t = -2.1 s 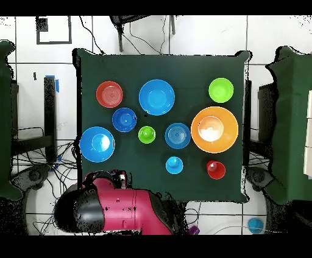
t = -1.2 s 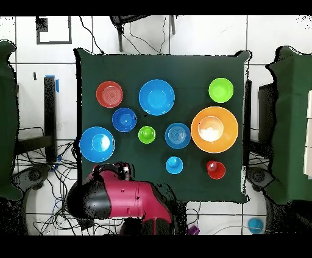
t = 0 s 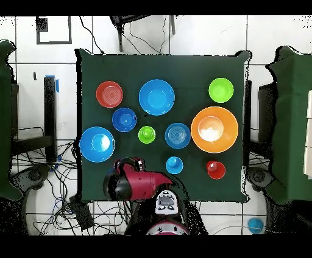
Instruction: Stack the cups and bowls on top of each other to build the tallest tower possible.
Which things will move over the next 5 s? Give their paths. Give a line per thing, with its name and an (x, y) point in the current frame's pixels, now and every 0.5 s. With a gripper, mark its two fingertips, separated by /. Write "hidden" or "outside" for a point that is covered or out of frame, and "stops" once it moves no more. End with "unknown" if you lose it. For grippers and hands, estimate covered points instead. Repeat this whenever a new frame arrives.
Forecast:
gripper: (134, 157)/(134, 157) (134, 161)/(134, 161) (134, 161)/(134, 161) (135, 159)/(135, 159) (135, 157)/(135, 157) (135, 156)/(135, 156) (130, 156)/(139, 154) (130, 156)/(139, 154) (130, 153)/(139, 151) (131, 144)/(139, 143) (131, 143)/(140, 141)

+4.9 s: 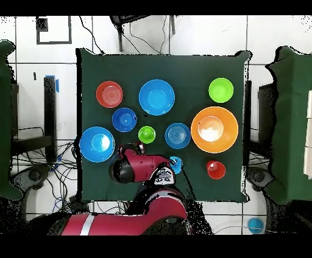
small green cup: (147, 134) (150, 130) (155, 138) (150, 136) stops
gripper: (131, 142)/(140, 141) (136, 141)/(145, 140) (152, 138)/(161, 138) (153, 136)/(163, 135) (155, 137)/(166, 136) (165, 137)/(175, 136) (175, 139)/(185, 138) (171, 139)/(181, 138) (165, 138)/(175, 136) (156, 139)/(166, 137) (123, 144)/(133, 141)

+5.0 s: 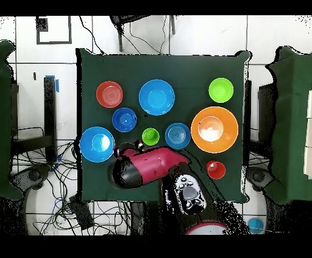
gripper: (126, 143)/(135, 141) (100, 149)/(110, 147) (97, 155)/(107, 153) (109, 155)/(118, 153) (120, 156)/(129, 154) (120, 159)/(129, 157) (121, 159)/(130, 158) (121, 155)/(131, 153) (128, 146)/(137, 145) (135, 137)/(145, 136) (140, 131)/(150, 129)

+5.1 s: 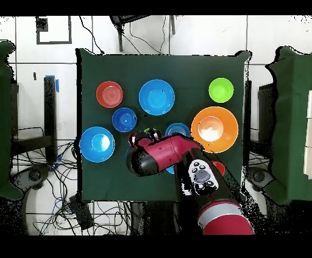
gripper: (140, 130)/(150, 129) (137, 129)/(146, 127) (132, 131)/(141, 129) (132, 133)/(140, 131) (132, 126)/(141, 124) (130, 123)/(140, 121) (131, 126)/(141, 124) (134, 129)/(144, 128) (133, 132)/(143, 130) (137, 133)/(146, 131) (144, 132)/(154, 130)

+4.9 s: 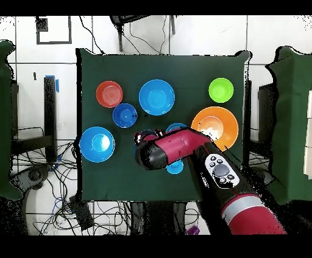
gripper: (144, 132)/(153, 130) (145, 130)/(155, 129) (144, 132)/(153, 130) (142, 135)/(151, 134) (143, 131)/(152, 130) (144, 127)/(154, 125) (145, 125)/(155, 124) (145, 129)/(154, 127) (141, 134)/(150, 130) (135, 136)/(143, 132) (136, 137)/(144, 134)

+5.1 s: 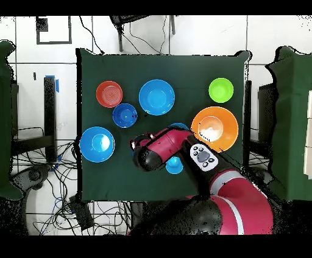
large light blue bowl: (156, 97) (156, 97) (156, 97) (156, 97) (157, 96) (157, 92) (157, 86) (157, 85) (156, 85) (156, 87) (156, 89)
gripper: (137, 137)/(145, 134) (141, 134)/(149, 131) (142, 134)/(150, 131) (142, 133)/(150, 130) (143, 126)/(151, 124) (148, 116)/(157, 114) (149, 105)/(158, 104) (148, 104)/(157, 103) (147, 105)/(157, 104) (145, 112)/(154, 111) (142, 130)/(151, 128)

